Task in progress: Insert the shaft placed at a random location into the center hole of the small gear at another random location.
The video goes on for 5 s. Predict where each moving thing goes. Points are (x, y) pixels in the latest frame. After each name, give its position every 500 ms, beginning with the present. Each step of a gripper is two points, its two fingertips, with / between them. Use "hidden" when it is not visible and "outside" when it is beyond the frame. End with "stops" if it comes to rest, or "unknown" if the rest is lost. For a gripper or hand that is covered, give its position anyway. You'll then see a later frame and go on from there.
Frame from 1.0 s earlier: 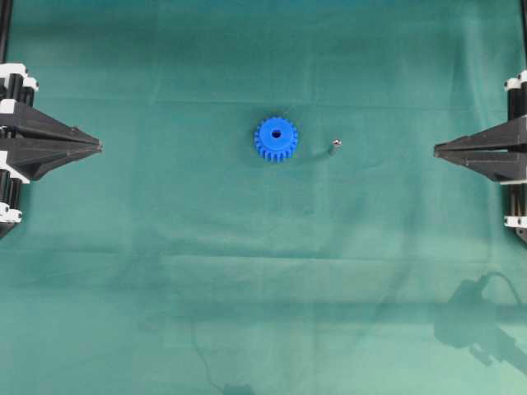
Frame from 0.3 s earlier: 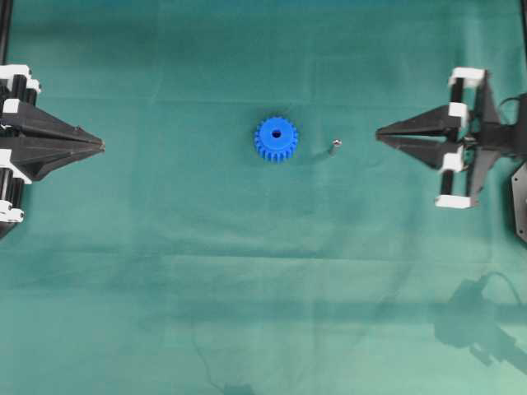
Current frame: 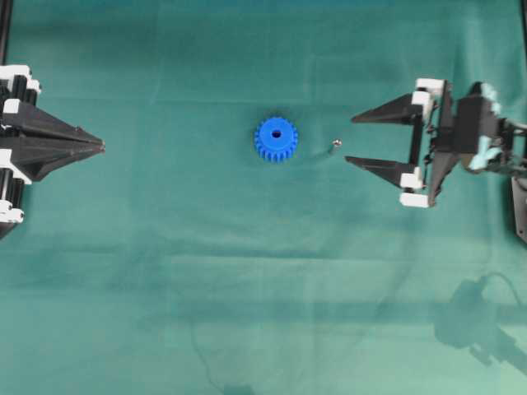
small metal shaft: (335, 146) (335, 146) (335, 146) (336, 144) (336, 132) (329, 129) (282, 122) (278, 126) (277, 129) (277, 132) (277, 134)
robot's right gripper: (338, 156)/(346, 112) (320, 155)/(333, 117) (322, 151)/(330, 126) (322, 144)/(326, 131) (330, 129)/(334, 116) (315, 128)/(319, 114) (266, 120)/(270, 106) (265, 122)/(269, 109) (263, 125)/(268, 113) (263, 129)/(268, 117) (263, 132)/(268, 119)

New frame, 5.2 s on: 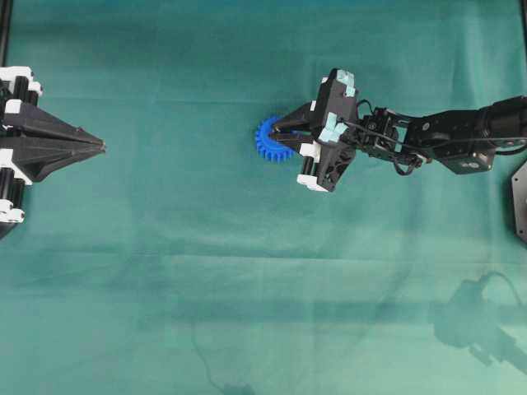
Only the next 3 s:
robot's right gripper: (263, 132)/(268, 120) (254, 142)/(270, 102) (255, 127)/(270, 82) (302, 139)/(316, 93) (347, 149)/(359, 102) stops

